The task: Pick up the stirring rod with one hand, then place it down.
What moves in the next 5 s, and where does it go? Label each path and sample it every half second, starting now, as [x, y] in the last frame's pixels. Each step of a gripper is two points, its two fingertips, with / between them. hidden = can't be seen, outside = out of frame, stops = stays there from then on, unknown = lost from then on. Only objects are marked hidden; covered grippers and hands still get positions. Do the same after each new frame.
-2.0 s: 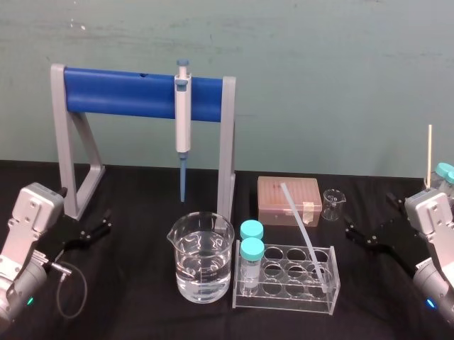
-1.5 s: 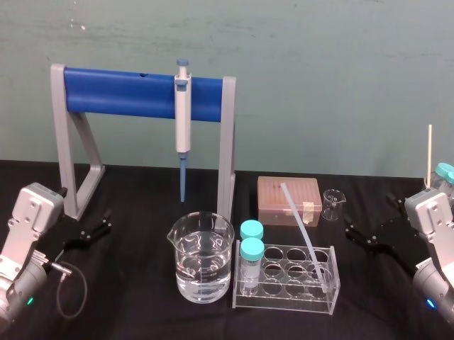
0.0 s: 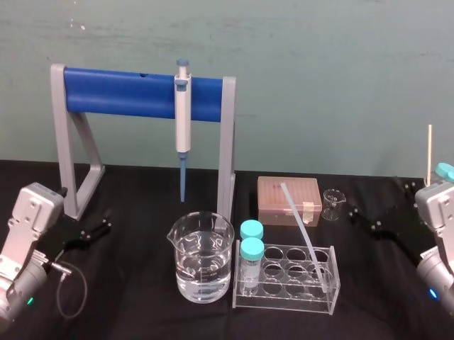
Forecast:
robot's right gripper: [351, 198]/[392, 179] [316, 168]/[357, 142] [280, 177]/[317, 147] [264, 192]/[295, 165] [263, 200]/[292, 176] [263, 207]/[291, 183] [262, 207]/[291, 184] [266, 202]/[286, 187] [275, 198]/[281, 193] [278, 197]/[280, 195] [280, 192]/[282, 190]

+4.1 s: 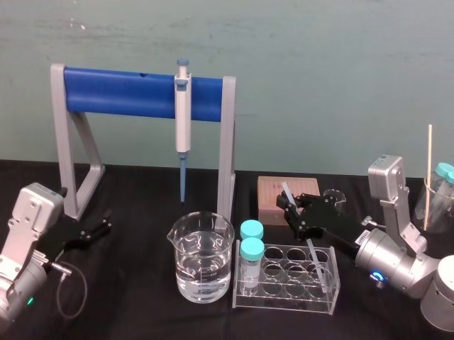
translucent white stirring rod: [306, 237] [306, 237] [309, 228] [316, 200] [323, 171] [330, 166] [331, 175] stops
robot's right gripper: [277, 197]/[281, 194] [278, 197]/[280, 195] [282, 188]/[284, 186] [287, 156]/[290, 154] [301, 118]/[304, 115] [316, 121]/[319, 119] [317, 130]/[320, 128] stops

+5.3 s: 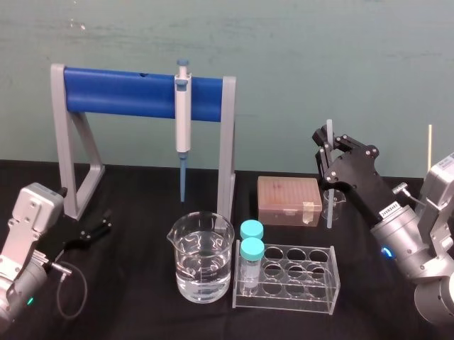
translucent white stirring rod: [331, 174] [331, 174] [331, 174] [331, 174] [330, 174] [324, 179] [317, 195] [311, 201] [311, 205] [308, 218] [306, 227]
robot's right gripper: [317, 129]/[321, 127] [317, 129]/[321, 127] [317, 129]/[321, 127] [317, 129]/[321, 127] [317, 129]/[321, 127] [310, 135]/[313, 132] [298, 152]/[301, 150] [292, 158]/[295, 155] [291, 162]/[294, 160] [286, 175]/[289, 172] [283, 188]/[286, 186]

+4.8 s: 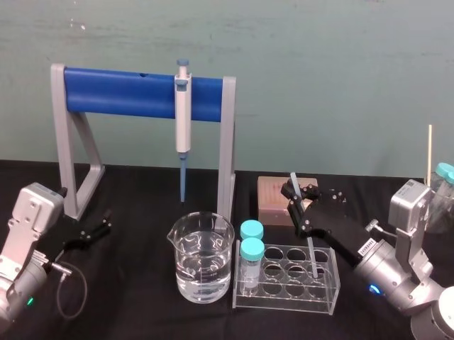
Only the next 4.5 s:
translucent white stirring rod: [306, 225] [306, 229] [306, 232] [305, 236] stops
robot's right gripper: [283, 184]/[286, 182] [283, 192]/[285, 189] [282, 191]/[285, 189] [273, 195]/[290, 181] [266, 201]/[297, 176] [265, 197]/[298, 170] [287, 156]/[327, 130] [324, 178]/[366, 157] [329, 213]/[367, 197] [328, 215]/[367, 199]

